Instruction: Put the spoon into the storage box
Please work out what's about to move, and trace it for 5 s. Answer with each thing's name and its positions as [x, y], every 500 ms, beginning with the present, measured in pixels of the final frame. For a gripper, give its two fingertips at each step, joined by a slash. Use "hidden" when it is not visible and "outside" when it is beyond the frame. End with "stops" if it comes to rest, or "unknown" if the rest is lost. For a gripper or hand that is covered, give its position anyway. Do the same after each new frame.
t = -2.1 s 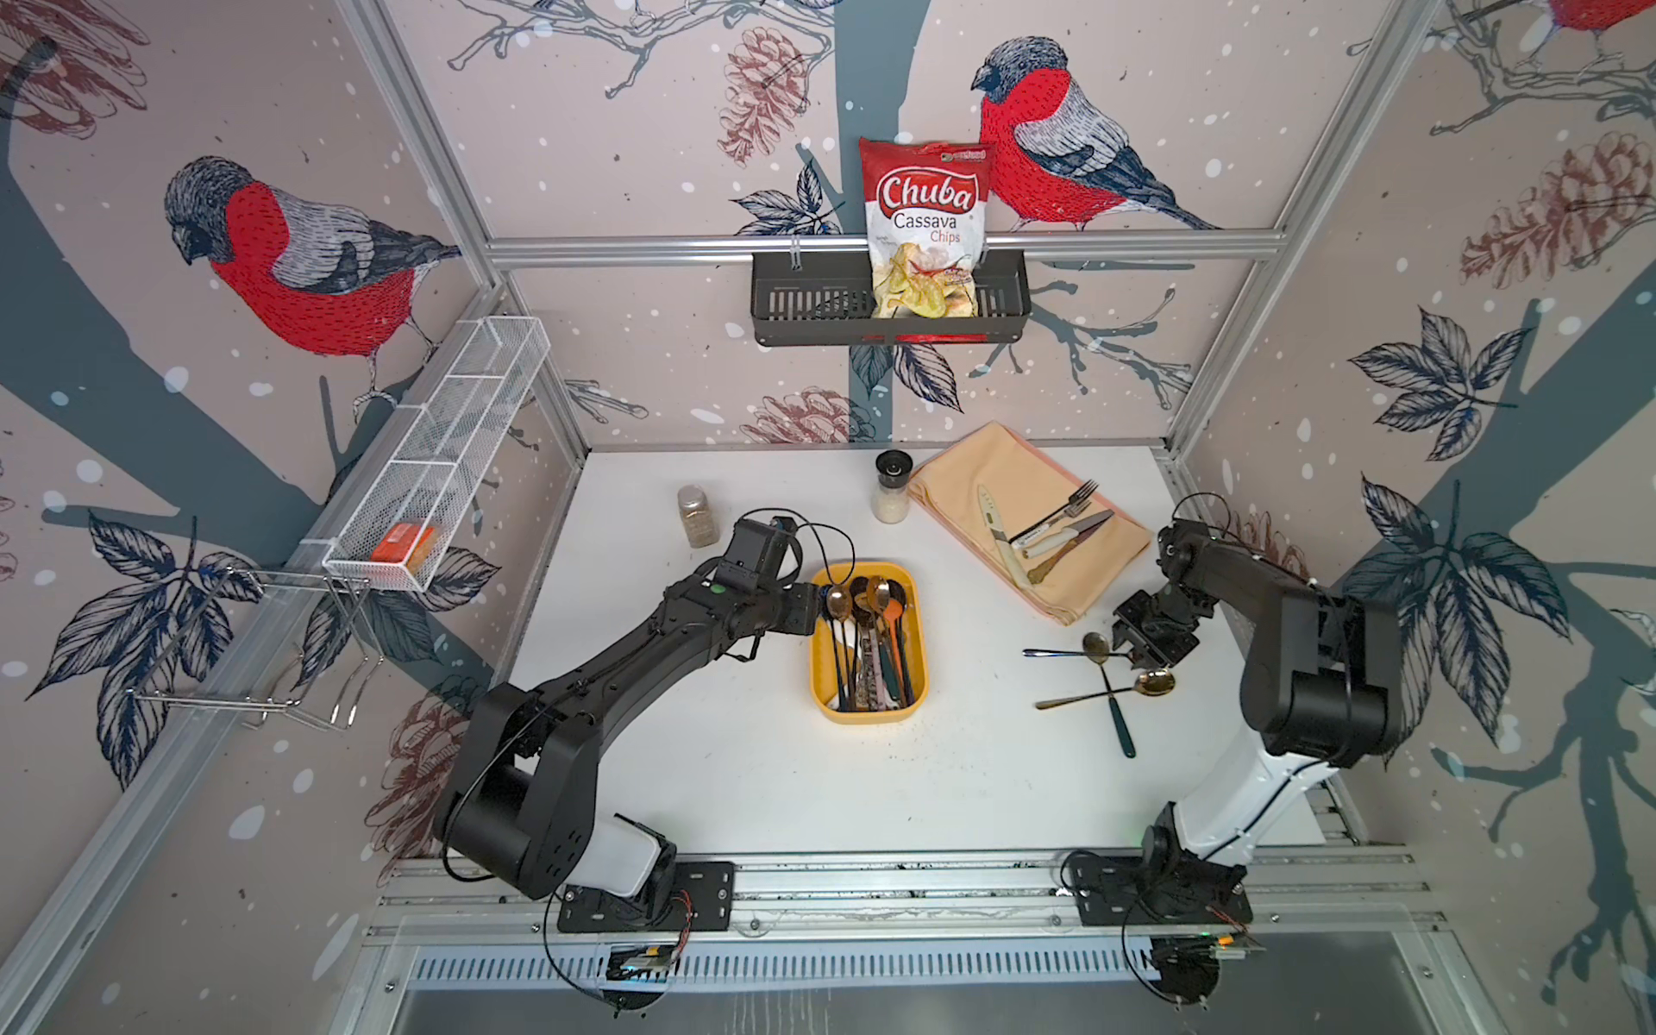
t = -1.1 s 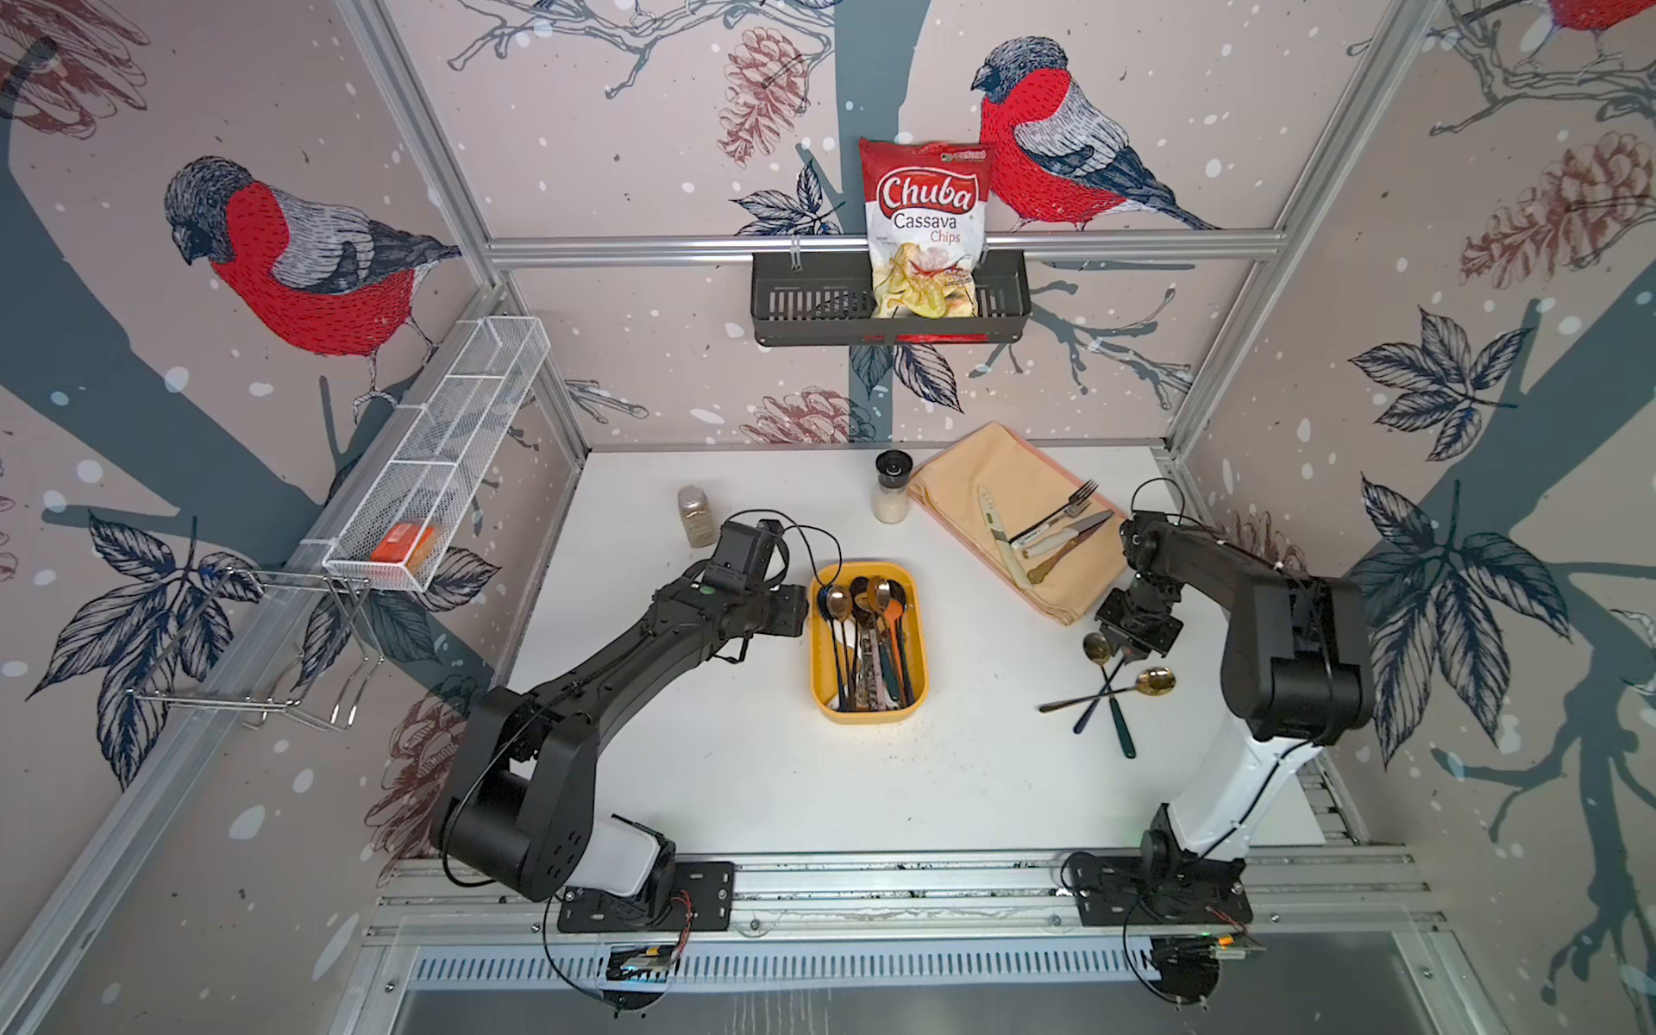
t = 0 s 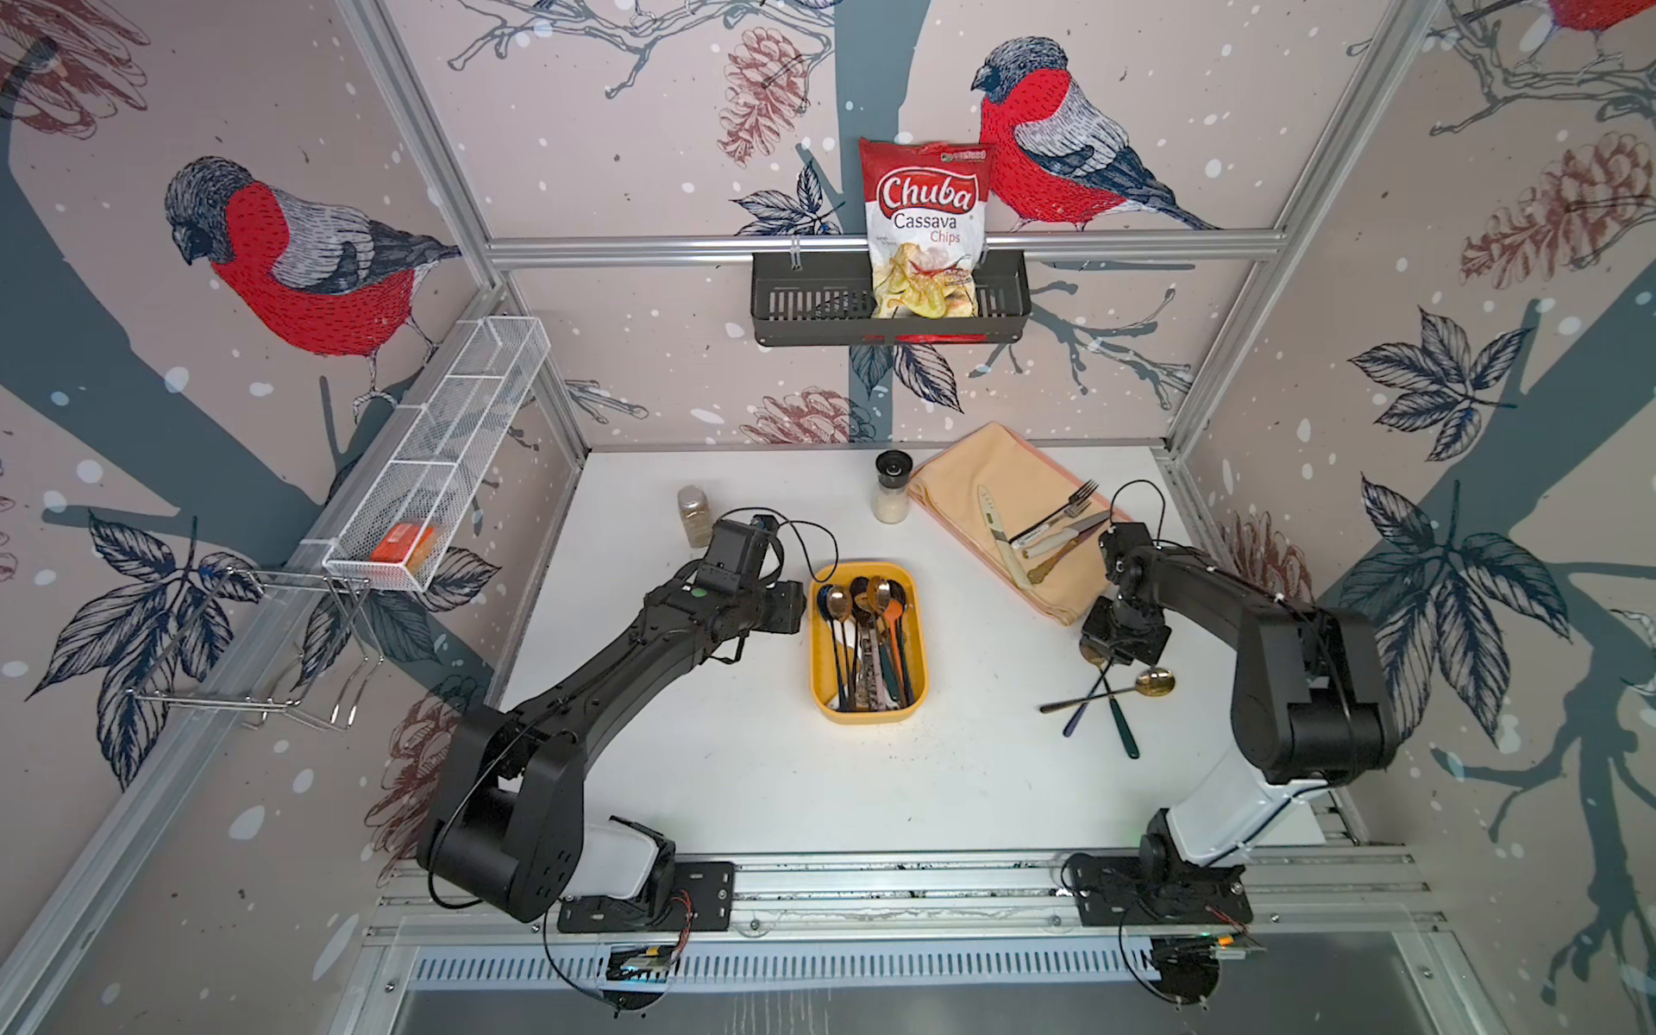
purple-handled metal spoon: [1094, 688] [1101, 668] [1074, 617] [980, 585] [913, 603] [893, 636] stops
robot's right gripper: [1112, 659]/[1113, 660] [1123, 635]/[1125, 636] [1109, 580]/[1111, 580] [974, 531]/[976, 531] [894, 567]/[895, 567] [879, 611]/[880, 611] [876, 625]/[888, 622] [903, 593]/[920, 590] [1054, 641]/[1072, 646] [1088, 676]/[1107, 688] [1095, 696]/[1116, 713]

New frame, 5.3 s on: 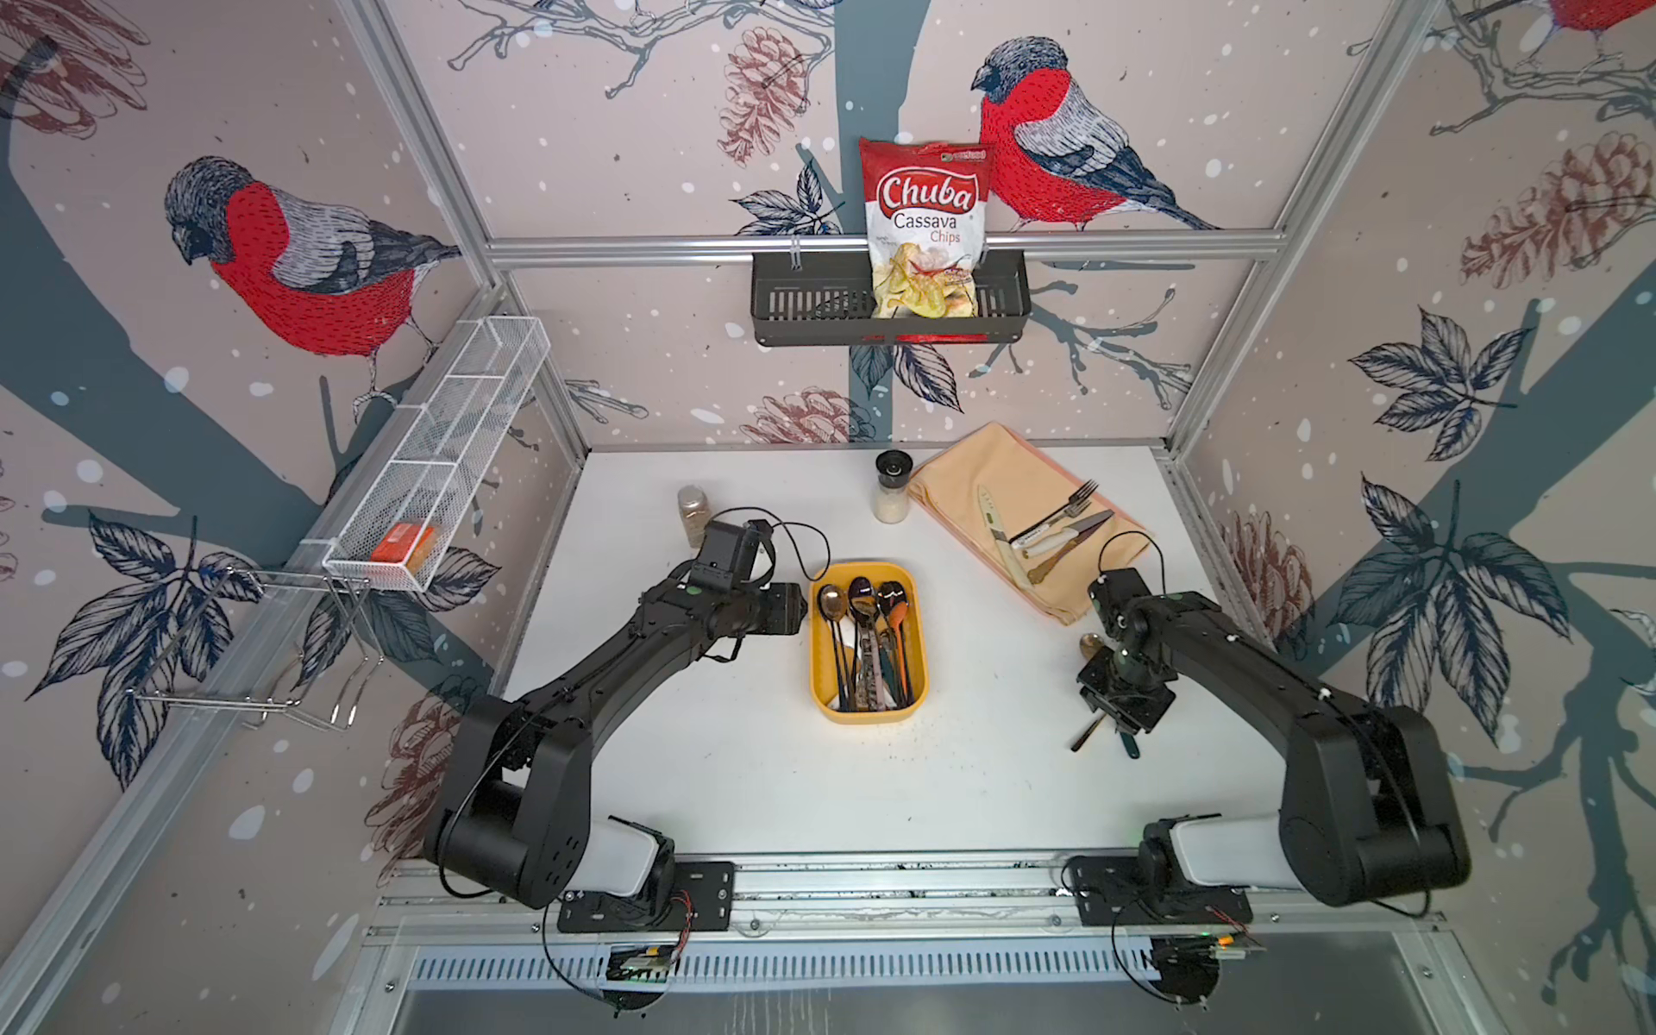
gold spoon: [1115, 701] [1115, 701] [1114, 701] [1110, 699] [1115, 699] [1108, 655] [986, 607] [898, 612] [872, 639] stops
robot's left gripper: [769, 608]/[804, 608] [767, 606]/[802, 607] [766, 606]/[802, 607] [765, 606]/[801, 607] [765, 606]/[800, 607] [756, 605]/[791, 605] [736, 615]/[771, 608] [724, 626]/[758, 616] stops
robot's right gripper: [1097, 710]/[1119, 727] [1094, 707]/[1114, 723] [1095, 713]/[1107, 723] [1095, 714]/[1100, 719] [1102, 712]/[1104, 714] [1100, 663]/[1103, 665] [978, 599]/[980, 599] [890, 616]/[893, 615] [873, 649]/[876, 649] [872, 660]/[880, 659] [868, 635]/[884, 631]

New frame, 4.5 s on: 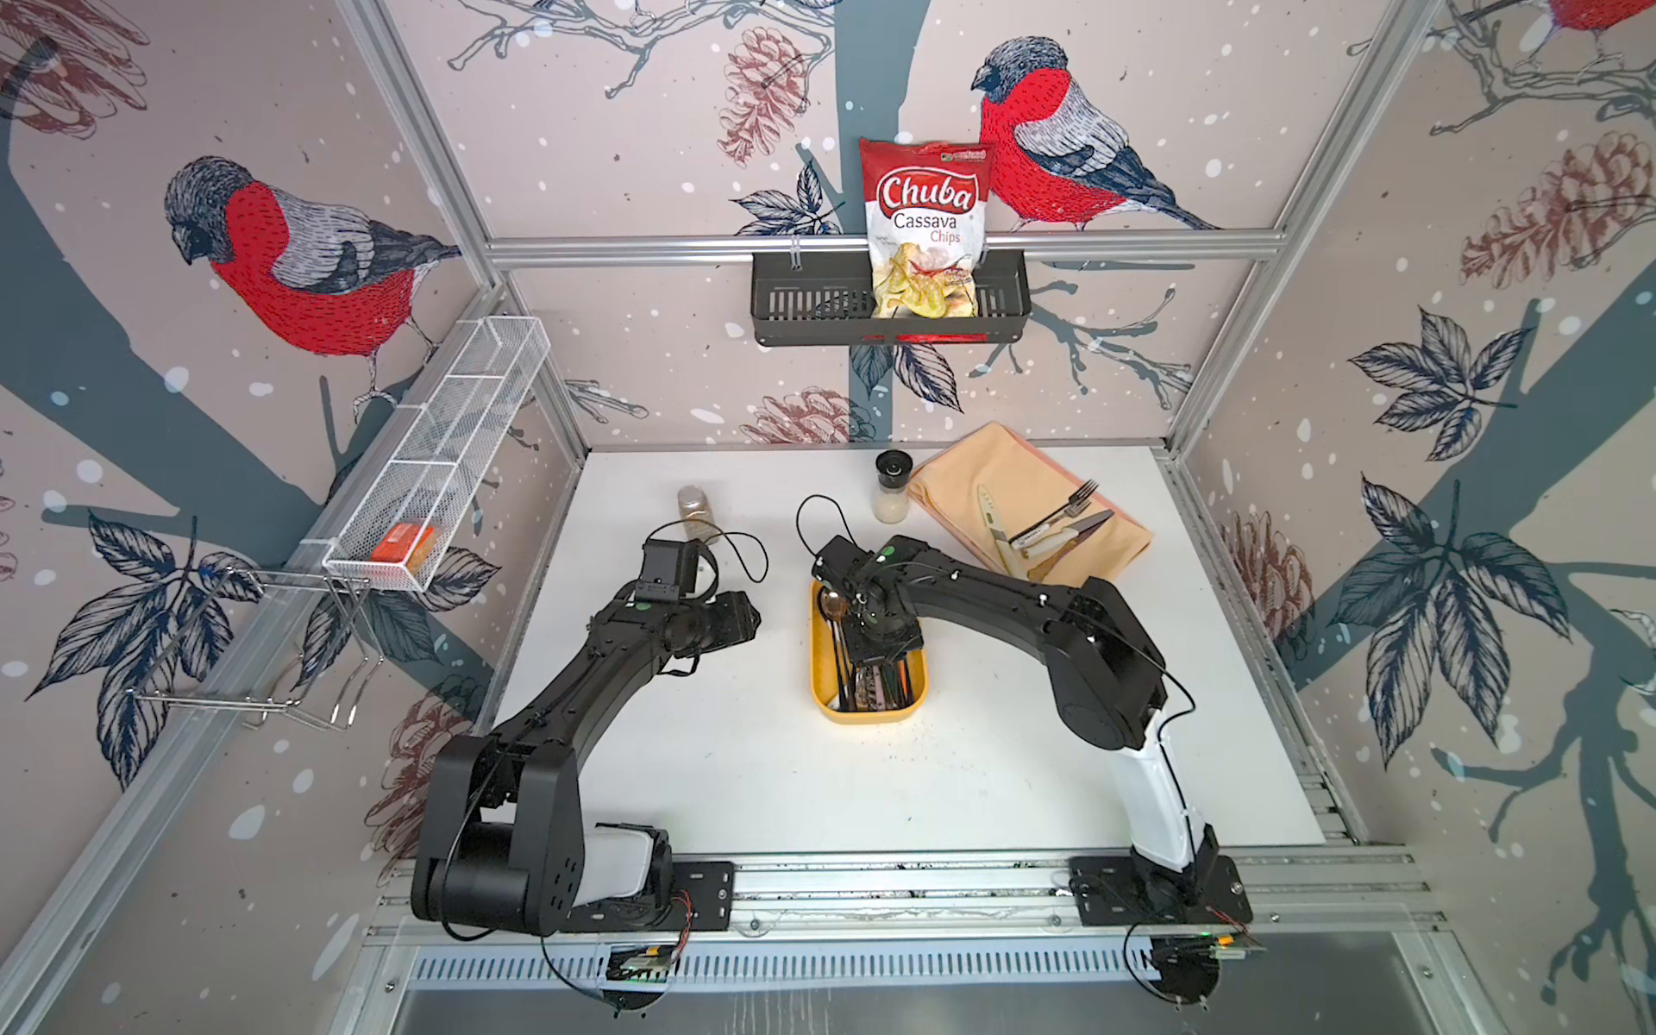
green-handled gold spoon: hidden hidden hidden hidden [1110, 696] [1110, 698] [1108, 699] [1107, 693] [1090, 678] [1056, 613] [898, 600]
robot's left gripper: [723, 629]/[757, 619] [726, 625]/[759, 614] [748, 610]/[782, 604] [754, 605]/[789, 599] [754, 606]/[789, 600] [755, 612]/[789, 606] [754, 616]/[789, 610] [755, 618]/[789, 612] [755, 615]/[789, 609] [733, 617]/[766, 606] [706, 628]/[739, 614]
robot's right gripper: [872, 660]/[880, 659] [868, 635]/[884, 631] [984, 618]/[1003, 618] [1075, 648]/[1098, 654] [1093, 673]/[1119, 683] [1100, 698]/[1127, 710] [1089, 704]/[1111, 715] [1083, 713]/[1095, 719] [1081, 708]/[1089, 711] [1046, 623]/[1054, 625] [893, 602]/[900, 602]

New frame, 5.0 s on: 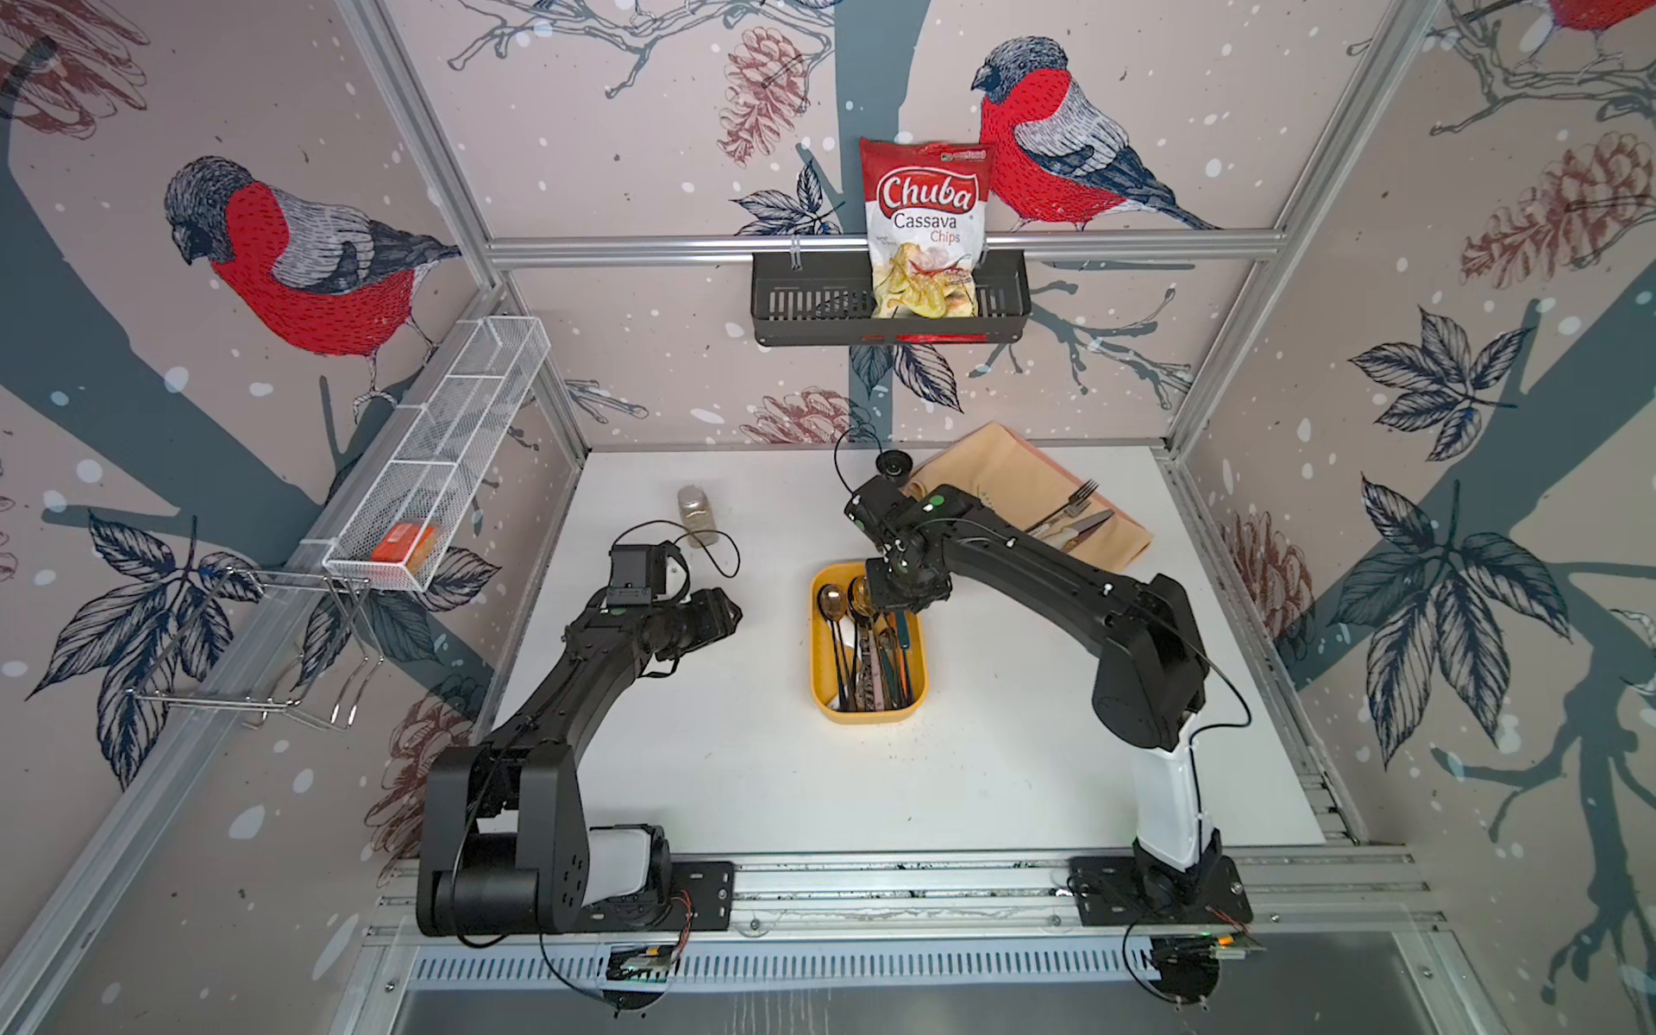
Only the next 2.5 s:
green-handled gold spoon: [898, 600] [890, 639] stops
robot's left gripper: [706, 628]/[739, 614] [703, 632]/[737, 617] [702, 624]/[735, 610] [628, 621]/[690, 604] [620, 613]/[683, 599] [623, 586]/[686, 572]
robot's right gripper: [893, 602]/[900, 602] [877, 647]/[884, 646] [872, 645]/[893, 641] [986, 580]/[1051, 580] [1104, 590]/[1168, 608] [1091, 577]/[1154, 587]

